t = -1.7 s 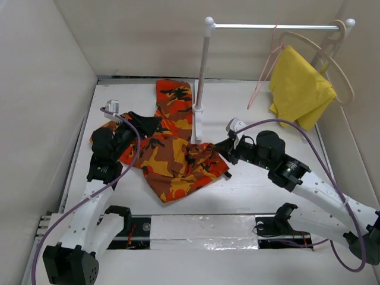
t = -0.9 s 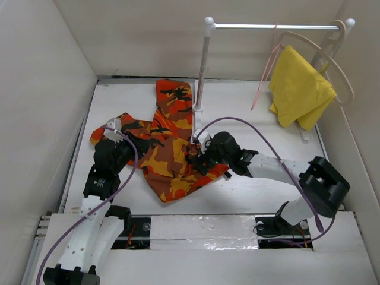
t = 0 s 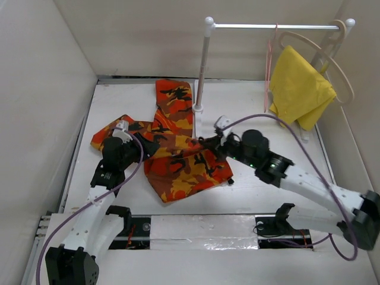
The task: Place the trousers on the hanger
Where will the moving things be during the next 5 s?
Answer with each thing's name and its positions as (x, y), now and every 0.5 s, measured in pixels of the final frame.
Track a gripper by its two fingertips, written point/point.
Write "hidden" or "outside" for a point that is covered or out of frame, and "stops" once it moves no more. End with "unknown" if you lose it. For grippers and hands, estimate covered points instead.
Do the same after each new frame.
orange camouflage trousers: (171, 147) (195, 155) (205, 158) (205, 158) (205, 157) (202, 158) (201, 158) (195, 161) (191, 165) (192, 164) (199, 162)
robot's left gripper: (151, 148)/(159, 145) (157, 139)/(169, 134) (134, 160)/(146, 149) (133, 173)/(148, 157) (141, 115)/(159, 102) (145, 110)/(161, 103) (156, 103)/(158, 103) (123, 138)/(124, 137) (116, 147)/(125, 136) (124, 172)/(130, 161) (165, 146)/(166, 145)
robot's right gripper: (205, 142)/(206, 140) (270, 136)/(273, 136) (274, 139)/(277, 139) (272, 139)/(275, 139) (266, 140)/(269, 140) (257, 140)/(259, 139) (254, 139)/(257, 139) (253, 142)/(255, 142) (253, 144)/(255, 143) (250, 146)/(252, 145) (247, 146)/(250, 145)

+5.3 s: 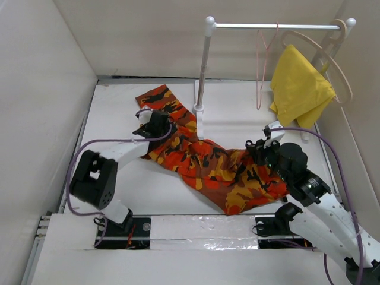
orange camouflage trousers: (207, 160) (207, 160) (207, 160) (191, 159) (149, 165) (180, 162) (193, 157) (193, 156) (193, 156) (202, 167) (201, 173)
robot's left gripper: (163, 138)/(173, 129) (134, 166)/(142, 152) (141, 157)/(148, 145) (137, 135)/(138, 134) (79, 109)/(80, 107) (131, 87)/(132, 85) (145, 114)/(157, 107) (137, 157)/(147, 150) (147, 156)/(149, 154) (167, 173)/(169, 173) (162, 176)/(176, 171)
robot's right gripper: (248, 146)/(250, 145) (246, 147)/(248, 146) (245, 148)/(247, 147) (240, 151)/(241, 149) (216, 192)/(217, 189) (260, 151)/(263, 151) (265, 151)/(267, 151) (256, 149)/(259, 149) (256, 149)/(259, 148) (264, 141)/(266, 141) (262, 136)/(264, 136)

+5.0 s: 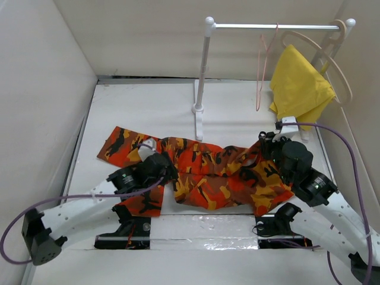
orange camouflage trousers: (201, 173) (201, 173) (201, 173) (201, 173) (204, 170) (198, 164) (202, 161) (208, 157) (207, 152) stops
robot's left gripper: (162, 176)/(176, 171) (155, 185)/(167, 180) (157, 184)/(166, 182) (161, 192)/(163, 191) (137, 129)/(139, 127) (90, 72)/(92, 70) (90, 79)/(91, 77) (97, 68)/(98, 67) (101, 77)/(103, 76) (107, 88)/(118, 83) (108, 118)/(112, 114)
robot's right gripper: (262, 136)/(264, 136) (260, 136)/(262, 136) (263, 136)/(265, 136) (263, 136)/(266, 135) (267, 135)/(269, 135) (281, 138)/(284, 139) (305, 138)/(307, 139) (298, 129)/(300, 130) (294, 124)/(296, 125) (285, 118)/(296, 123) (254, 130)/(254, 130)

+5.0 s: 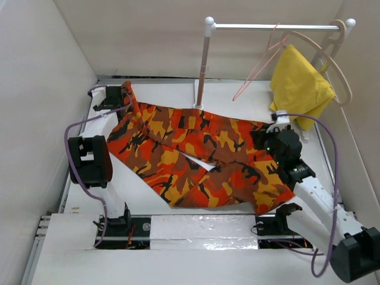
orange camouflage trousers: (207, 153) (207, 153) (206, 152) (204, 157) (203, 162) stops
robot's left gripper: (109, 121)/(113, 118) (115, 140)/(121, 134) (111, 117)/(117, 111) (111, 122)/(119, 115) (113, 110)/(121, 107) (112, 110)/(123, 107) (116, 101)/(121, 100) (115, 107)/(125, 106) (119, 109)/(120, 109) (90, 113)/(91, 112) (95, 115)/(99, 113)
robot's right gripper: (249, 131)/(249, 131) (178, 174)/(185, 165) (150, 174)/(153, 170) (161, 207)/(161, 207) (179, 177)/(179, 177) (184, 176)/(187, 171) (188, 172)/(192, 166) (191, 172)/(195, 166) (192, 173)/(195, 168) (198, 170)/(200, 166) (205, 165)/(206, 164)

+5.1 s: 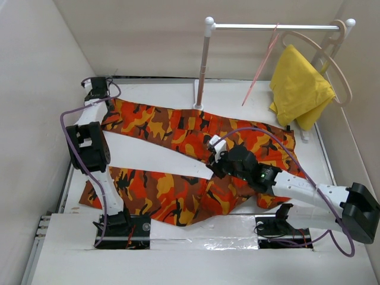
orange camouflage trousers: (200, 163) (200, 163) (200, 163) (198, 162) (198, 162) (198, 162) (198, 162) (204, 160) (213, 159) stops
robot's left gripper: (101, 115)/(107, 111) (115, 120)/(123, 117) (114, 118)/(116, 117) (79, 100)/(94, 93) (93, 100)/(105, 95) (180, 87)/(182, 87) (189, 137)/(191, 136) (184, 142)/(188, 142) (175, 141)/(181, 140) (154, 125)/(156, 125) (139, 131)/(142, 130)
robot's right gripper: (206, 164)/(206, 164) (205, 167)/(206, 165) (205, 169)/(206, 168) (210, 164)/(211, 163) (239, 146)/(239, 146) (281, 141)/(294, 147) (286, 140)/(292, 145) (304, 132)/(304, 132) (280, 126)/(292, 131) (179, 168)/(187, 161) (150, 192)/(156, 180)

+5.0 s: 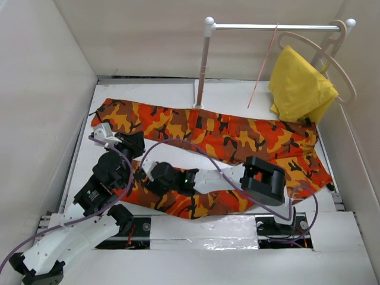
orange camouflage trousers: (213, 159) (213, 158) (214, 157) (214, 158) (214, 157) (219, 156) (225, 153) stops
robot's left gripper: (140, 132)/(143, 131) (131, 129)/(134, 127) (131, 130)/(133, 128) (130, 130)/(132, 129) (131, 130)/(133, 128) (133, 129)/(136, 128) (154, 142)/(158, 141) (170, 185)/(177, 183) (168, 191)/(175, 185) (168, 189)/(176, 181) (164, 183)/(172, 175)
robot's right gripper: (152, 189)/(159, 177) (140, 211)/(143, 199) (145, 194)/(149, 185) (145, 202)/(151, 190) (158, 189)/(158, 189) (168, 146)/(168, 146) (183, 135)/(188, 131) (185, 127)/(195, 119) (204, 139)/(205, 137) (214, 146)/(216, 144) (211, 156)/(213, 154)

